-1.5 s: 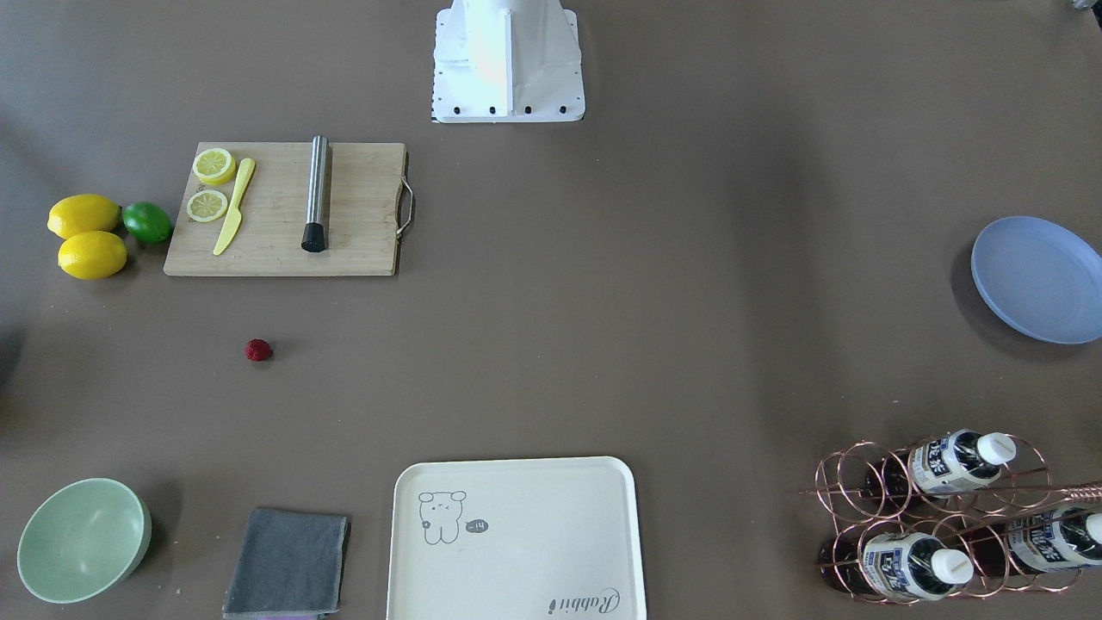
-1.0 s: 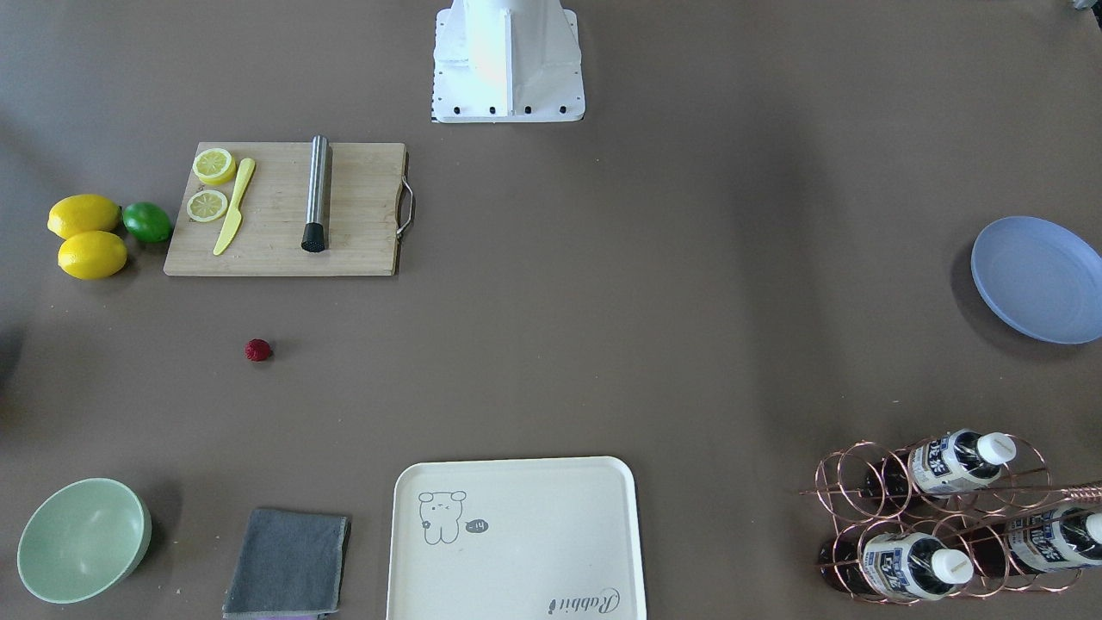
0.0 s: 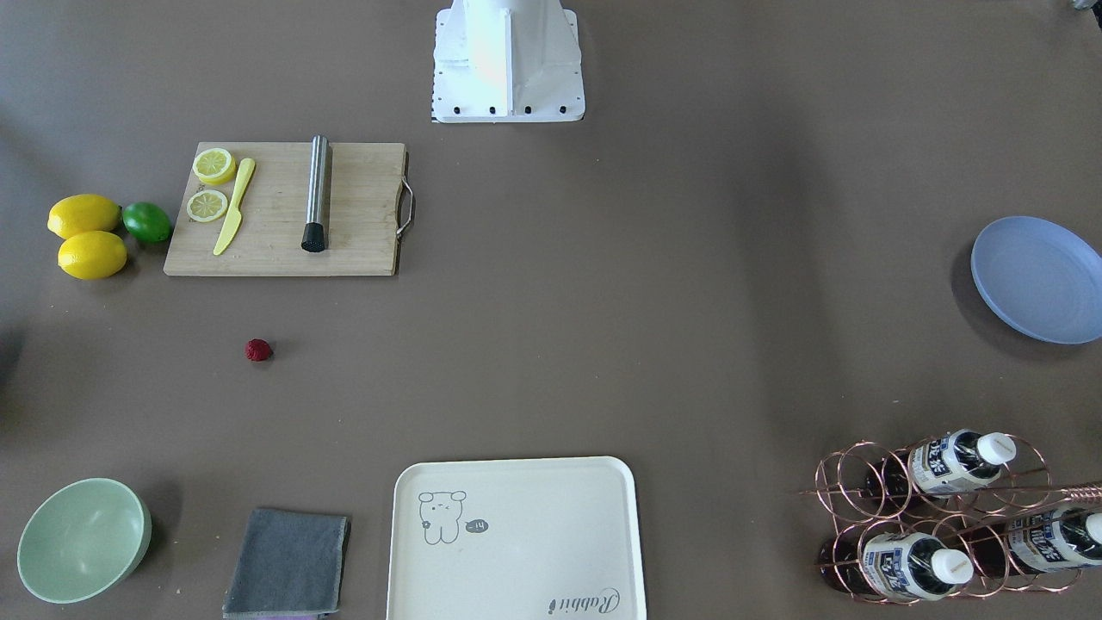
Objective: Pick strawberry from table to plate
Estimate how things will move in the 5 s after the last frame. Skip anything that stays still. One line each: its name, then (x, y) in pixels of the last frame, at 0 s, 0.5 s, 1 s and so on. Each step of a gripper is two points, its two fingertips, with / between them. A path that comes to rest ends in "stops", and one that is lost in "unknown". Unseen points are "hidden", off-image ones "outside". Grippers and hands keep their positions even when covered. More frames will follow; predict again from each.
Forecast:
robot's right gripper: outside outside outside outside outside outside outside (17, 308)/outside (26, 304)/outside (31, 295)/outside (30, 292)/outside

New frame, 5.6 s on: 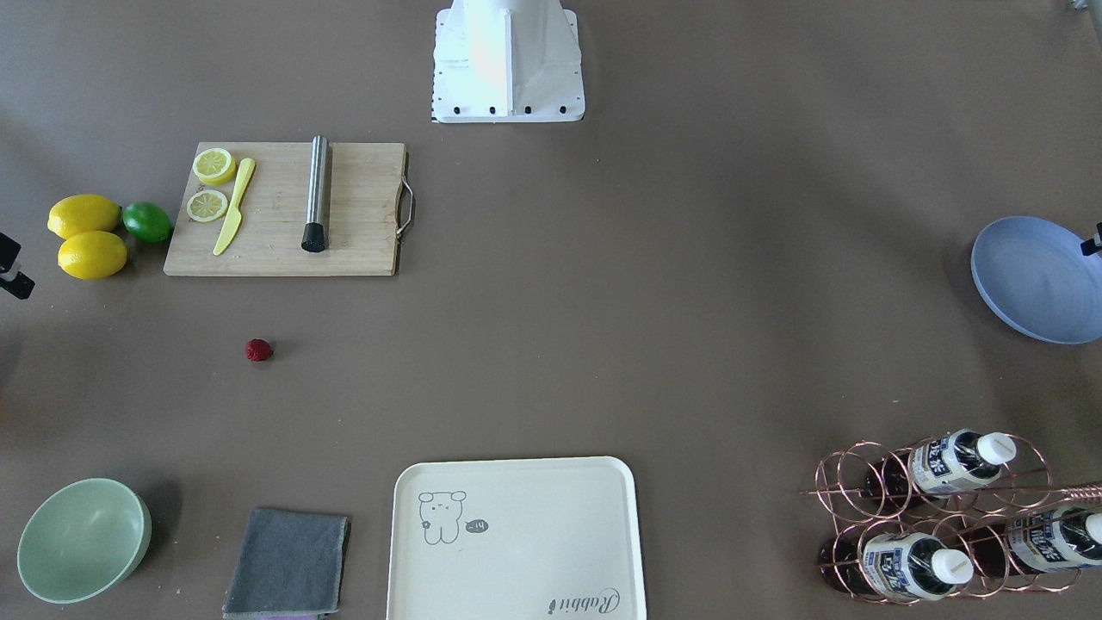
blue plate: (1042, 279) (1042, 279) (1035, 269) (1027, 257) (1017, 264) (1006, 282) (943, 273) (851, 266) (689, 270) (534, 273) (503, 262)
robot's left gripper: outside/(1092, 246) outside/(1086, 249) outside/(1089, 253) (1098, 255)/(1095, 254) (1092, 269)/(1090, 269) (1075, 276)/(1073, 275) (1003, 261)/(1001, 260) (861, 282)/(859, 281) (705, 285)/(703, 285) (580, 242)/(578, 242) (563, 235)/(561, 235)
robot's right gripper: (22, 293)/outside (14, 293)/outside (10, 295)/outside outside outside outside outside (35, 327)/outside (127, 333)/(52, 339) (162, 327)/(91, 328) (186, 324)/(116, 324)

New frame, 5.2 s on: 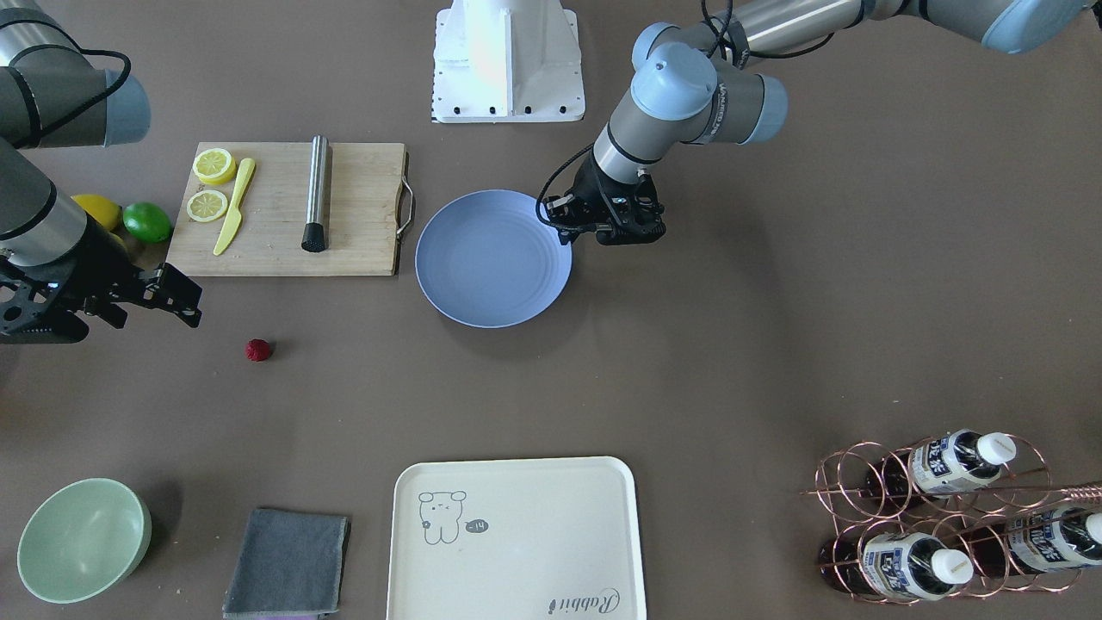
red strawberry: (258, 350) (258, 350) (258, 350) (258, 350) (258, 350) (258, 350) (263, 347) (297, 330) (368, 306) (439, 282) (495, 265)
robot's left gripper: (566, 239)/(563, 240) (569, 241)/(566, 242) (593, 242)/(559, 241) (618, 244)/(564, 242) (624, 245)/(570, 244) (628, 247)/(574, 246) (640, 251)/(586, 251) (713, 271)/(657, 269) (852, 294)/(794, 288) (943, 291)/(886, 285) (956, 286)/(900, 281)
robot's right gripper: (196, 322)/(127, 323) (224, 321)/(154, 324) (242, 344)/(176, 347) (269, 357)/(206, 359) (282, 354)/(220, 355) (279, 355)/(235, 357) (277, 352)/(256, 353) (338, 323)/(317, 324) (458, 272)/(438, 275) (508, 261)/(488, 265) (505, 275)/(485, 278)

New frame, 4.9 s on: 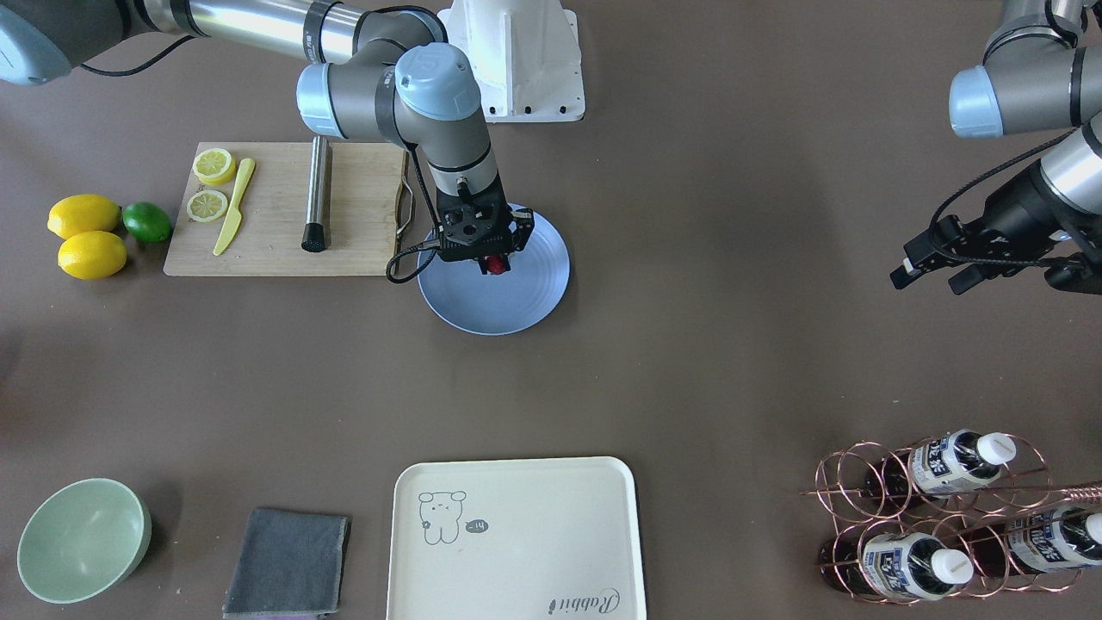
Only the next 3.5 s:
robot's left gripper: (955, 286)/(899, 282) (957, 286)/(901, 282) (957, 285)/(901, 281) (973, 292)/(915, 285) outside/(1049, 294) outside outside outside
robot's right gripper: (506, 273)/(487, 276) (501, 280)/(482, 282) (522, 273)/(471, 281) (499, 271)/(436, 277) (303, 311)/(229, 321) outside outside outside

